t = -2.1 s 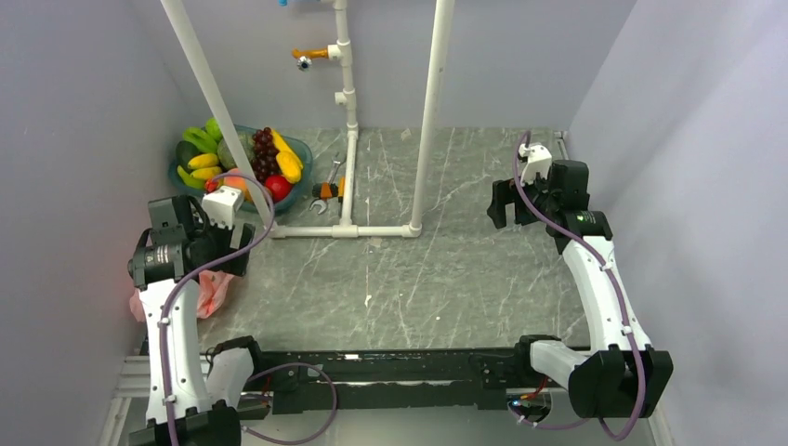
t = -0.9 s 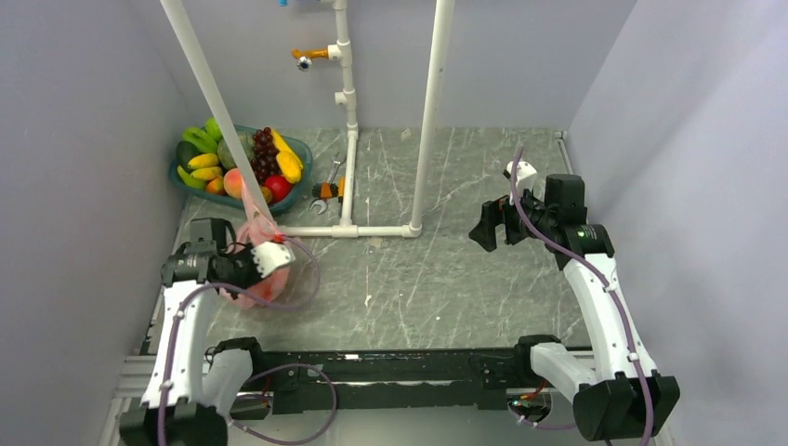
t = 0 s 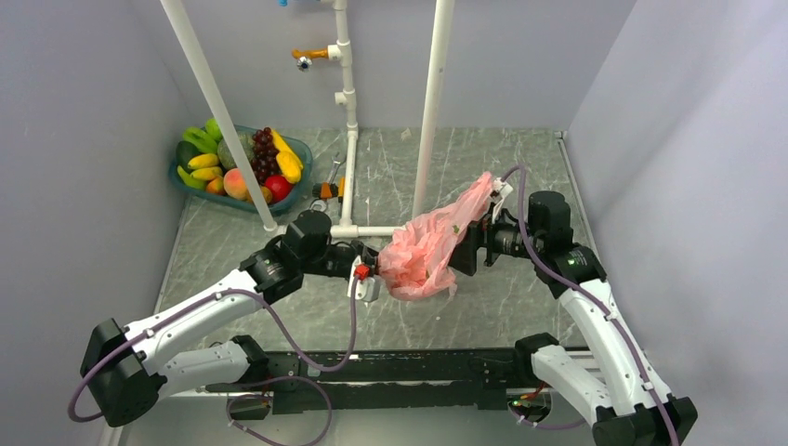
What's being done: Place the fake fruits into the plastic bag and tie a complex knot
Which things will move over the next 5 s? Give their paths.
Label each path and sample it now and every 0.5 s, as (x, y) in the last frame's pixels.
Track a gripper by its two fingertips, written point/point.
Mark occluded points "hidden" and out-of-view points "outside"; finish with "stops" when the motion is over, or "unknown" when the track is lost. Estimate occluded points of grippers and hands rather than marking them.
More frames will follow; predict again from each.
pink plastic bag: (428, 249) (428, 233) (427, 254) (429, 263) (426, 266) (409, 264) (400, 267) (402, 261) (418, 264) (428, 270) (410, 258)
robot's left gripper: (398, 263)/(398, 263) (403, 248)/(403, 248) (358, 241)/(358, 241) (364, 250)/(364, 250) (352, 245)/(352, 245) (332, 224)/(332, 264) (344, 227)/(339, 267) (339, 238)/(338, 267) (342, 231)/(342, 231) (372, 225)/(372, 225) (334, 203)/(334, 203)
robot's right gripper: (440, 256)/(458, 239) (443, 241)/(443, 241) (472, 231)/(497, 218) (441, 235)/(459, 199) (438, 260)/(438, 258) (444, 257)/(444, 257) (444, 257)/(444, 256) (449, 250)/(449, 250) (446, 272)/(457, 239) (395, 247)/(406, 206) (437, 278)/(447, 242)

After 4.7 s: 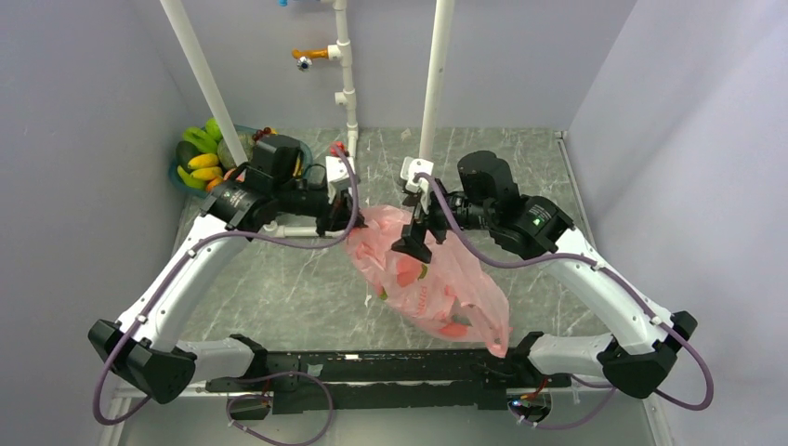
pink plastic bag: (428, 276) (400, 248) (405, 250) (407, 255) (395, 252) (393, 249) (398, 248) (411, 253) (418, 259) (421, 262) (436, 273)
robot's left gripper: (368, 222)/(368, 222) (337, 207)/(337, 207) (359, 214)/(359, 214) (341, 192)/(345, 223) (316, 204)/(316, 247) (351, 236)/(351, 238) (311, 240)/(311, 240) (301, 226)/(302, 235) (343, 224)/(342, 258) (329, 241)/(329, 249) (350, 241)/(346, 284)
robot's right gripper: (392, 246)/(403, 205) (435, 273)/(447, 232) (368, 230)/(381, 187) (375, 230)/(375, 230) (388, 241)/(388, 241) (389, 242)/(389, 242) (419, 227)/(419, 226) (434, 197)/(434, 197) (430, 210)/(430, 210) (450, 207)/(450, 207) (469, 217)/(484, 222)

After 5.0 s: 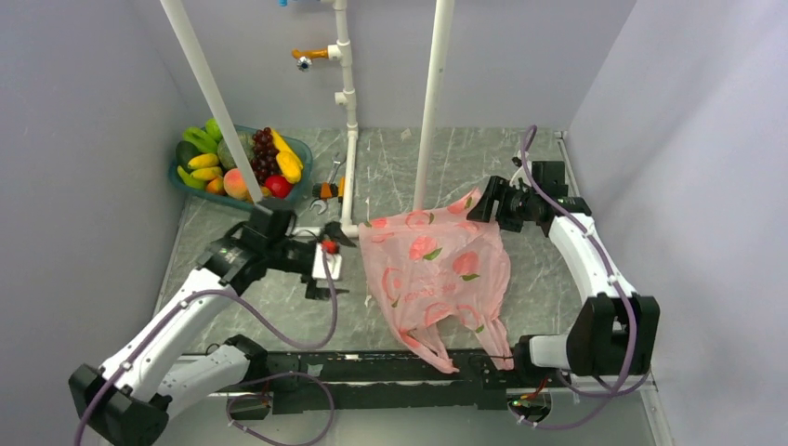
pink plastic bag: (437, 274) (445, 276) (444, 268) (428, 250) (417, 242) (423, 231) (418, 231) (418, 233) (420, 234) stops
robot's left gripper: (356, 248)/(350, 289) (413, 301)/(392, 336) (427, 303)/(427, 303) (389, 212)/(389, 212) (384, 207)/(384, 207) (374, 203)/(372, 205) (340, 160)/(332, 171) (359, 167)/(354, 170) (336, 200)/(360, 241) (405, 209)/(420, 255) (432, 200)/(446, 228)
robot's right gripper: (469, 216)/(488, 223) (496, 206)/(526, 214) (497, 216)/(528, 214) (466, 212)/(488, 189) (432, 246)/(446, 213) (453, 239)/(453, 239) (456, 239)/(456, 239) (455, 241)/(455, 241) (454, 242)/(454, 242) (452, 243)/(452, 243) (452, 248)/(452, 248)

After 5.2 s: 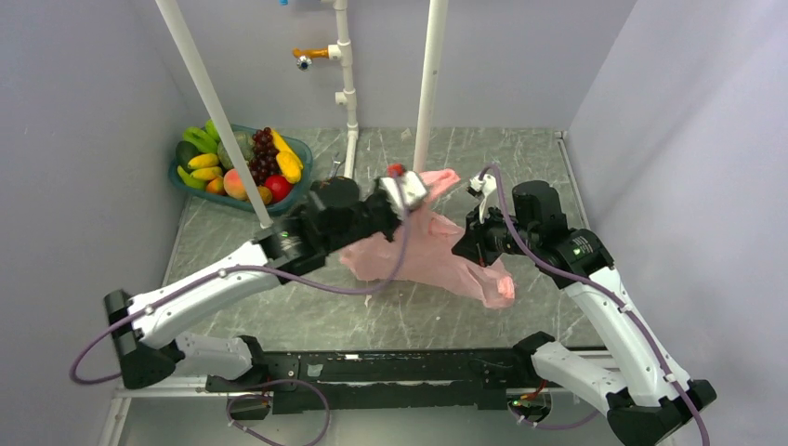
pink plastic bag: (422, 243) (437, 239) (428, 239) (422, 239) (426, 244) (432, 252) (426, 255) (426, 266) (409, 271) (411, 273) (437, 272)
robot's left gripper: (421, 201)/(421, 201) (346, 198)/(350, 205) (412, 196)/(428, 236) (391, 203)/(391, 203) (341, 199)/(341, 199) (369, 217)/(369, 217) (376, 228)/(376, 228) (354, 186)/(354, 186) (335, 172)/(349, 197) (422, 215)/(417, 256) (352, 300)/(344, 330)
robot's right gripper: (453, 249)/(453, 249) (468, 246)/(468, 246) (450, 245)/(450, 245) (450, 247)/(450, 247) (474, 245)/(474, 245) (453, 235)/(471, 207) (410, 231)/(421, 193) (405, 238)/(405, 237) (408, 219)/(408, 219) (413, 214)/(413, 213) (433, 199)/(433, 199)

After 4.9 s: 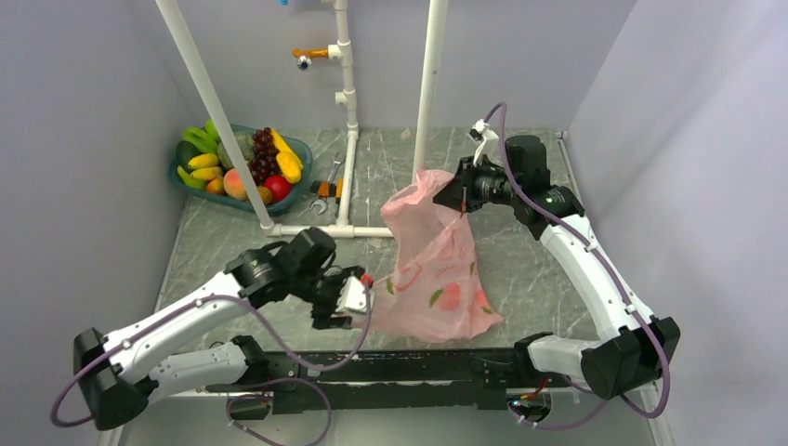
pink plastic bag: (436, 271) (443, 276) (430, 271) (418, 268) (397, 267) (395, 274) (395, 276) (377, 265) (381, 253) (371, 259) (366, 261)
robot's left gripper: (359, 297)/(352, 326) (346, 218)/(361, 249) (378, 238)/(403, 258) (383, 242)/(386, 244) (385, 238)/(385, 238) (385, 253)/(385, 253) (390, 242)/(390, 242) (358, 172)/(366, 205) (373, 271)/(372, 287) (331, 238)/(339, 276) (329, 268)/(332, 303)
robot's right gripper: (433, 199)/(433, 199) (427, 201)/(427, 201) (427, 189)/(427, 189) (429, 194)/(429, 194) (433, 227)/(452, 193) (426, 235)/(439, 190) (411, 227)/(417, 182) (411, 212)/(411, 212) (418, 204)/(419, 204) (416, 211)/(416, 211) (419, 236)/(419, 236)

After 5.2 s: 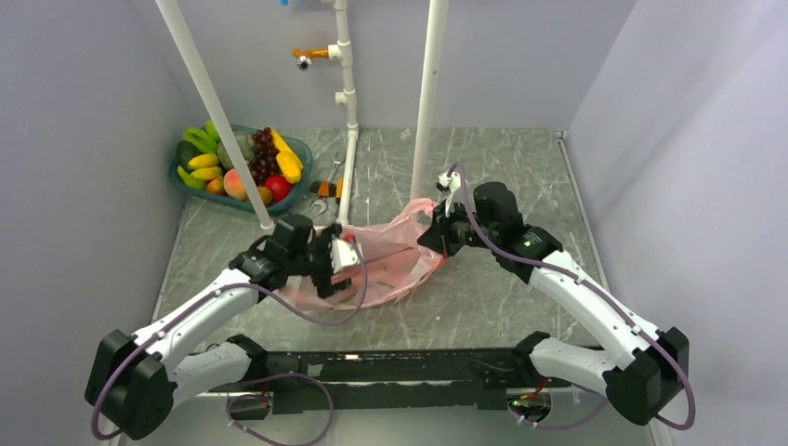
fake peach: (236, 184) (236, 184) (236, 184) (236, 184) (236, 184) (235, 185) (220, 182) (202, 177) (215, 193) (295, 231) (358, 262)
robot's left gripper: (344, 248)/(350, 284) (361, 180)/(377, 218) (226, 163)/(262, 180) (168, 202)/(201, 195) (197, 171)/(227, 166) (217, 182)/(245, 173) (228, 183)/(248, 175) (184, 163)/(206, 153) (184, 187)/(211, 183) (301, 207)/(318, 230) (359, 253)/(362, 287)

